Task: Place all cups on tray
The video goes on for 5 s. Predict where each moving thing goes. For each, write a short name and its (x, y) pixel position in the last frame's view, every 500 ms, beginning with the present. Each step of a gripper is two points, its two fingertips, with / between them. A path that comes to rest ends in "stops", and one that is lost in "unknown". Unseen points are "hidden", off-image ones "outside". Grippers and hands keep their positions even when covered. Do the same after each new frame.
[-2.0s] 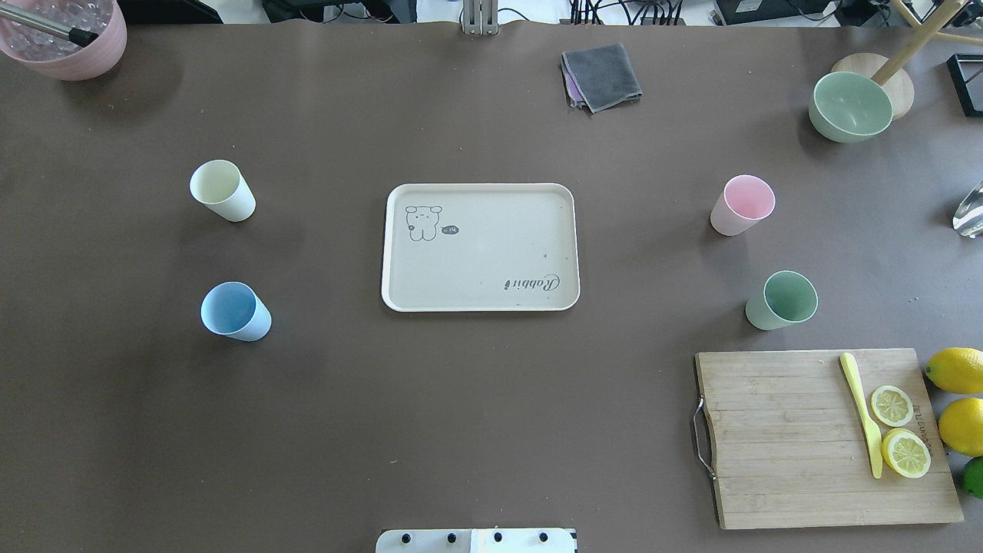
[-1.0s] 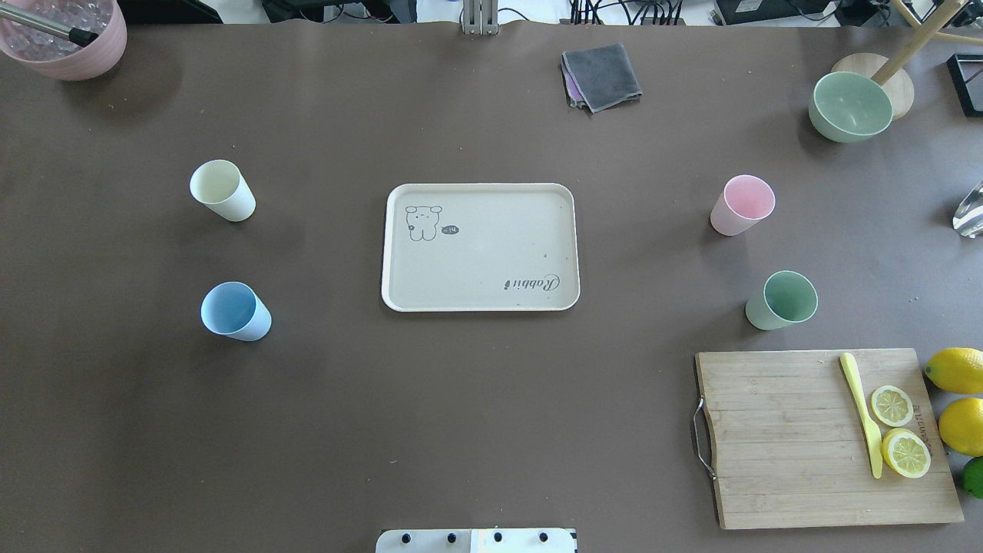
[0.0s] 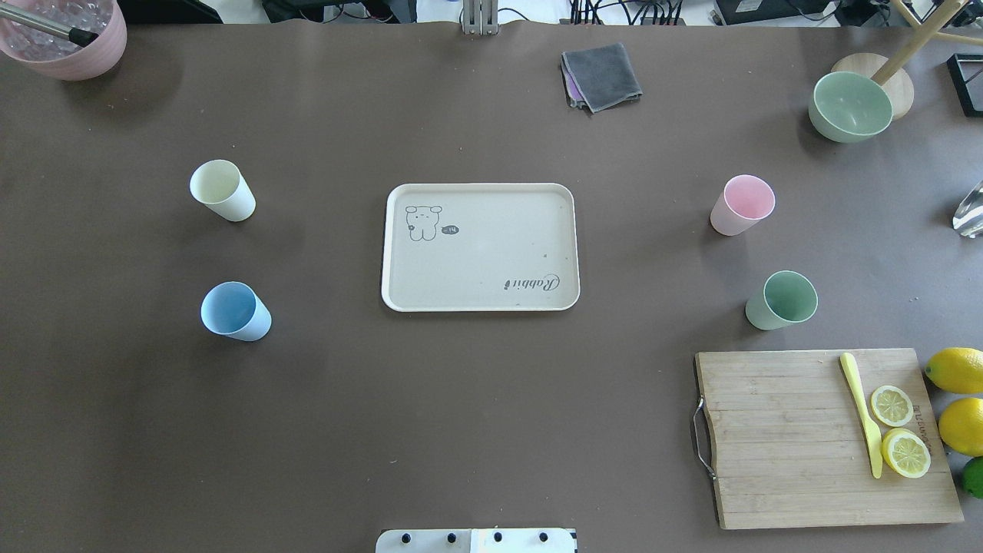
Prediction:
robot's left gripper: outside outside outside outside outside outside outside/(44, 230) (99, 313)/(167, 295) (145, 322)/(211, 308) (161, 314)/(223, 302) (169, 324)/(230, 313)
robot's right gripper: outside outside outside outside outside outside outside outside outside stops

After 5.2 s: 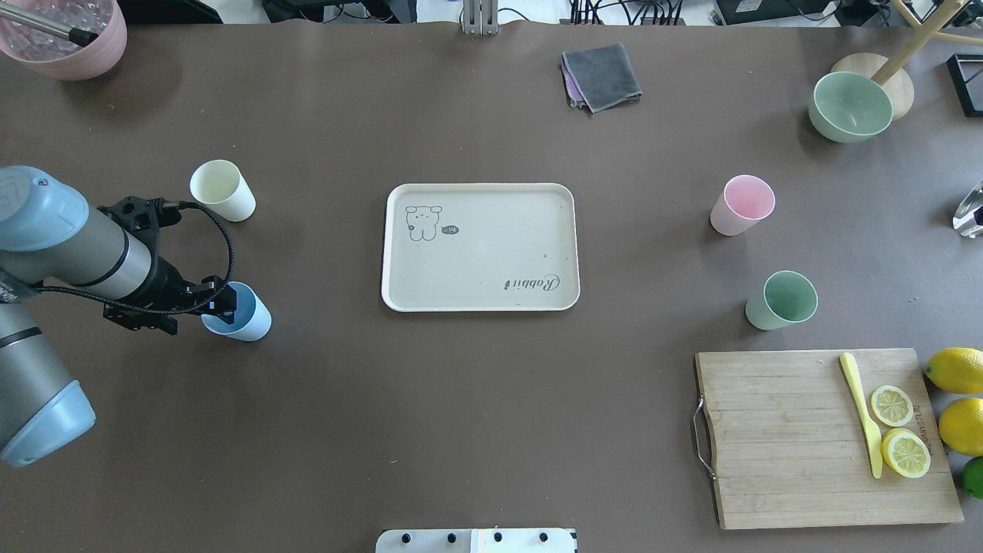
blue cup: (235, 310) (244, 307) (253, 303) (306, 279) (368, 250) (403, 244) (422, 250) stops
robot's left gripper: (172, 326)/(231, 316) (205, 326)/(214, 324) (220, 315)/(222, 315) (292, 279)/(294, 278) (347, 255)/(349, 254) (395, 253)/(397, 253) (406, 259)/(410, 257) (375, 244)/(416, 227) (290, 210)/(350, 184) (177, 173)/(243, 159) (124, 156)/(192, 147)
robot's right gripper: (981, 220)/outside (980, 221)/outside (979, 221)/outside (962, 211)/outside (947, 205)/outside (939, 205)/outside (935, 205)/outside (906, 204)/(966, 209) (840, 203)/(901, 205) (797, 228)/(858, 225) (818, 266)/(880, 262)

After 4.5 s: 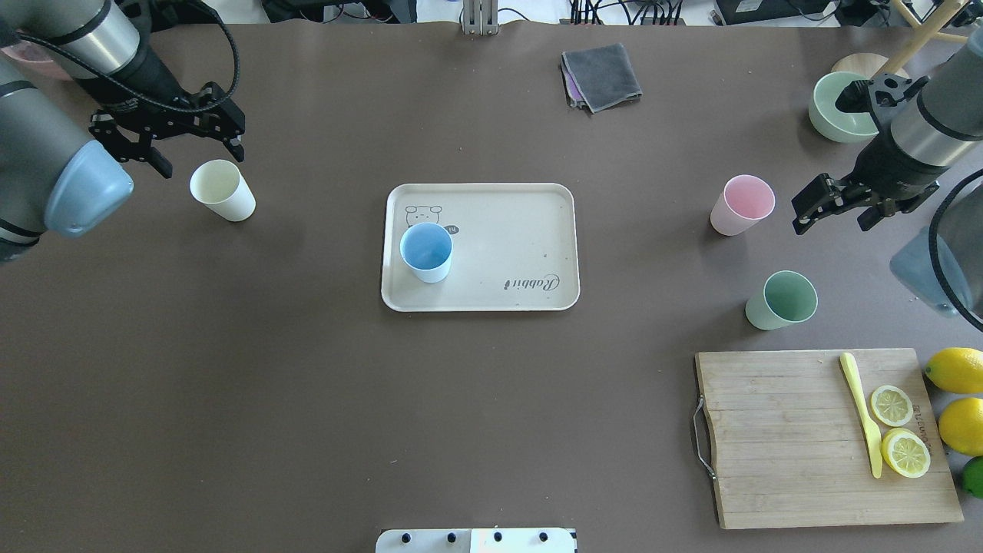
green cup: (782, 301) (782, 301) (782, 301) (782, 301) (782, 301) (782, 301) (764, 290) (730, 279) (640, 283) (578, 264) (547, 274)
robot's left gripper: (176, 173)/(242, 159) (124, 156)/(192, 147) (118, 156)/(186, 147) (117, 158)/(185, 151) (116, 158)/(184, 151) (116, 160)/(184, 153) (114, 161)/(182, 153) (97, 151)/(166, 143) (39, 120)/(108, 120) (3, 104)/(71, 108) outside/(58, 106)
robot's right gripper: (797, 229)/(858, 225) (819, 267)/(881, 262) (816, 299)/(875, 296) (800, 296)/(859, 293) (791, 297)/(849, 294) (789, 302)/(822, 302) (789, 298)/(791, 298) (752, 281)/(754, 281) (662, 286)/(663, 286) (601, 268)/(603, 268) (562, 275)/(564, 275)

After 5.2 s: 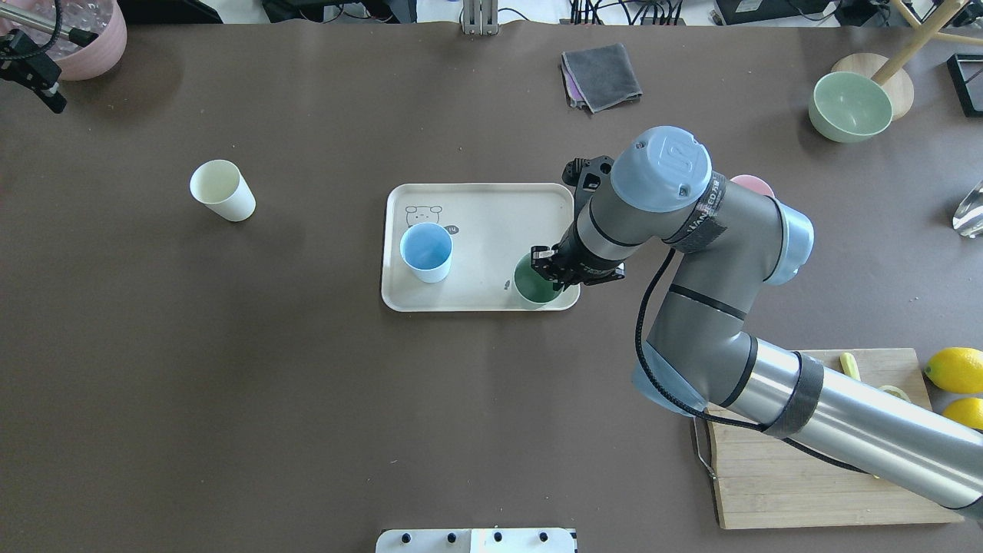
robot's left gripper: outside/(57, 107) outside/(57, 109) outside/(57, 109) outside/(44, 108) outside/(41, 117) (44, 151)/(104, 151) (111, 185)/(170, 184) (134, 195)/(191, 196) (144, 193)/(199, 194) (158, 197)/(213, 197) (176, 199)/(220, 198)
robot's right gripper: (559, 283)/(560, 283) (560, 280)/(562, 281) (557, 279)/(566, 280) (544, 256)/(591, 263) (595, 211)/(652, 222) (650, 197)/(708, 205) (676, 195)/(733, 202) (684, 192)/(741, 199) stops

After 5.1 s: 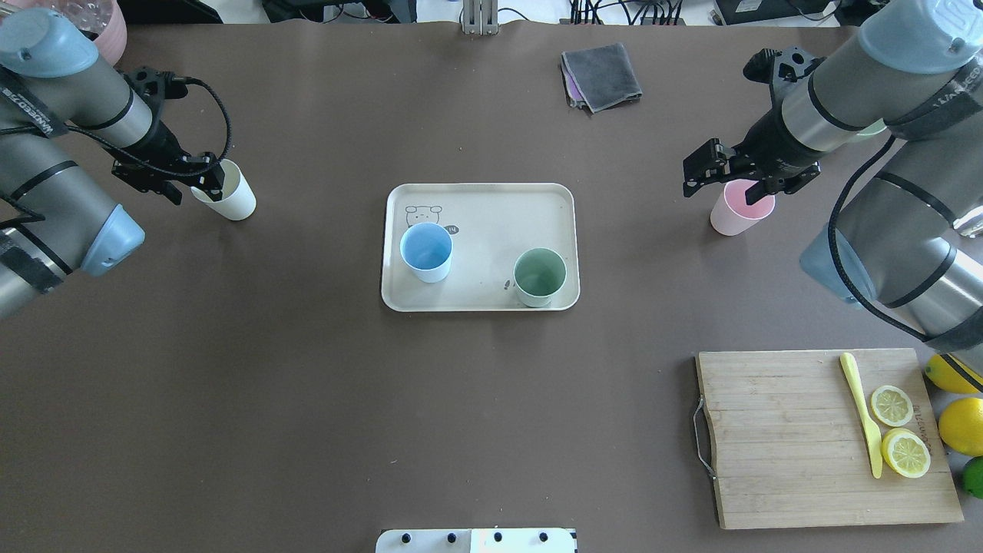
cream cup: (223, 190) (227, 182) (263, 162) (345, 174) (395, 184) (407, 192) (419, 200) stops
robot's left gripper: (178, 199)/(219, 198) (205, 187)/(206, 187) (234, 158)/(235, 158) (336, 182)/(338, 182) (389, 197)/(390, 197) (403, 211)/(406, 210) (366, 193)/(413, 177) (308, 149)/(366, 134) (287, 142)/(345, 127) stops
robot's right gripper: (687, 192)/(744, 199) (687, 190)/(744, 197) (691, 185)/(748, 193) (695, 183)/(752, 192) (695, 183)/(752, 191) (695, 184)/(753, 192) (698, 183)/(755, 191) (712, 171)/(768, 172) (739, 166)/(793, 164) (747, 177)/(802, 175) (751, 191)/(804, 188)

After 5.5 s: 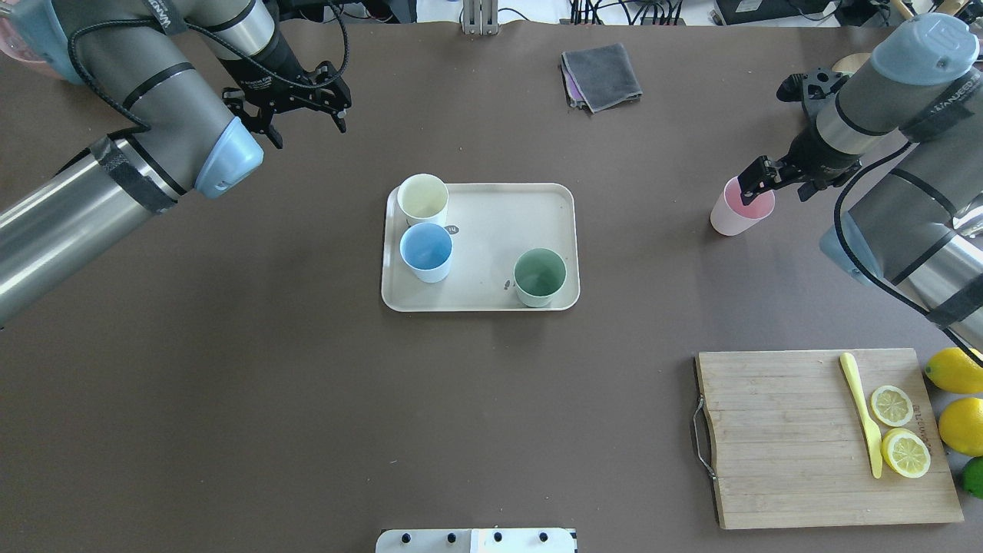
pink cup: (743, 204) (743, 200) (743, 195) (743, 190) (681, 191) (619, 192) (570, 194) (559, 203) (549, 212) stops
robot's left gripper: (283, 144)/(341, 130) (284, 143)/(343, 129) (285, 142)/(343, 128) (275, 129)/(334, 115) (220, 114)/(282, 104) (169, 106)/(230, 99) (162, 107)/(223, 99) (154, 105)/(215, 97) (133, 104)/(194, 98) (64, 106)/(125, 102) outside/(21, 131)
robot's right gripper: (747, 200)/(800, 196) (748, 201)/(795, 198) (762, 201)/(768, 201) (766, 189)/(768, 189) (725, 177)/(726, 177) (635, 184)/(637, 184) (586, 199)/(588, 199) (568, 216)/(570, 216) (552, 210)/(586, 215) (652, 170)/(706, 182) (789, 187)/(842, 197)

